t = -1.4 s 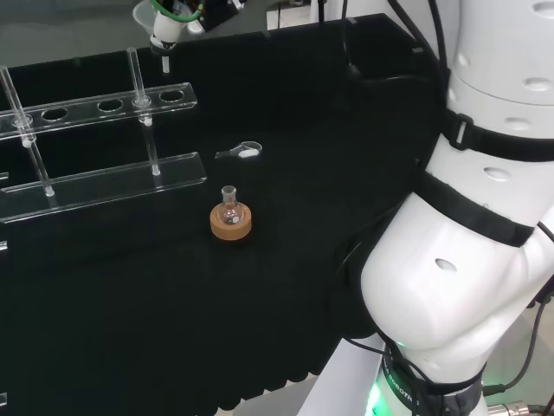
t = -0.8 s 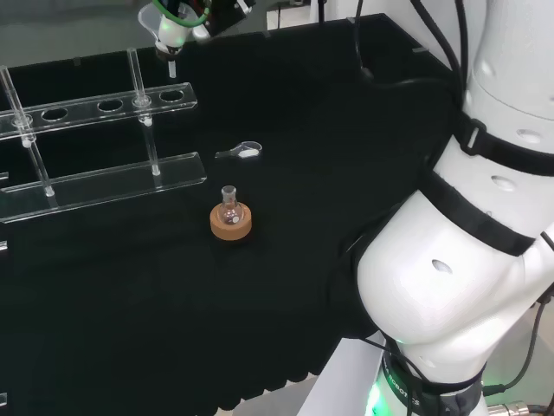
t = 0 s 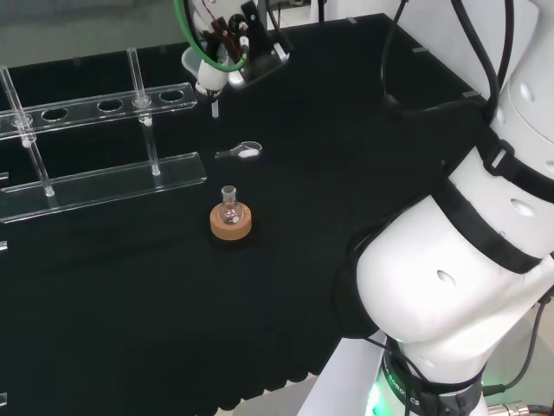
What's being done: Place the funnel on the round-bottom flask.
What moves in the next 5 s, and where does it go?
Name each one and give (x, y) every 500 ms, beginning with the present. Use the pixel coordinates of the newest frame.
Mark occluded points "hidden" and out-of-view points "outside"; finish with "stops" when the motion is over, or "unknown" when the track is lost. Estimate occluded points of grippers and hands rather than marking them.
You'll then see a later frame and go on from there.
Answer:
translucent plastic funnel: (208, 75) (211, 99) (217, 121) (224, 137) (223, 145) (222, 149) (225, 153) (226, 158) (230, 163) (232, 165) (226, 174)
robot's hand: (222, 71) (214, 97) (222, 118) (228, 134) (226, 142) (225, 144) (227, 148) (229, 156) (232, 160) (237, 160) (227, 171)

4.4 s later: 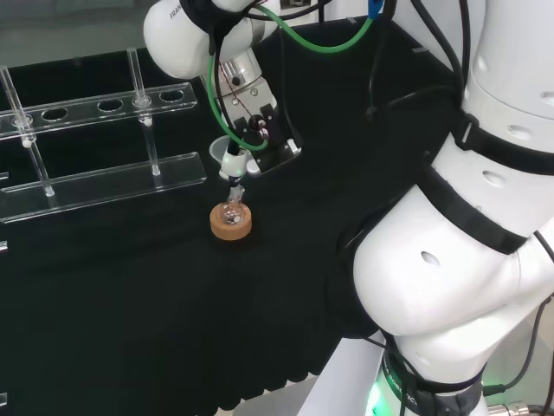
translucent plastic funnel: (234, 163) (226, 174) stops
robot's hand: (236, 159) (228, 170) (225, 172) (226, 172) (227, 174) (227, 177) (224, 174) (218, 171) (210, 167) (196, 147) (202, 121)

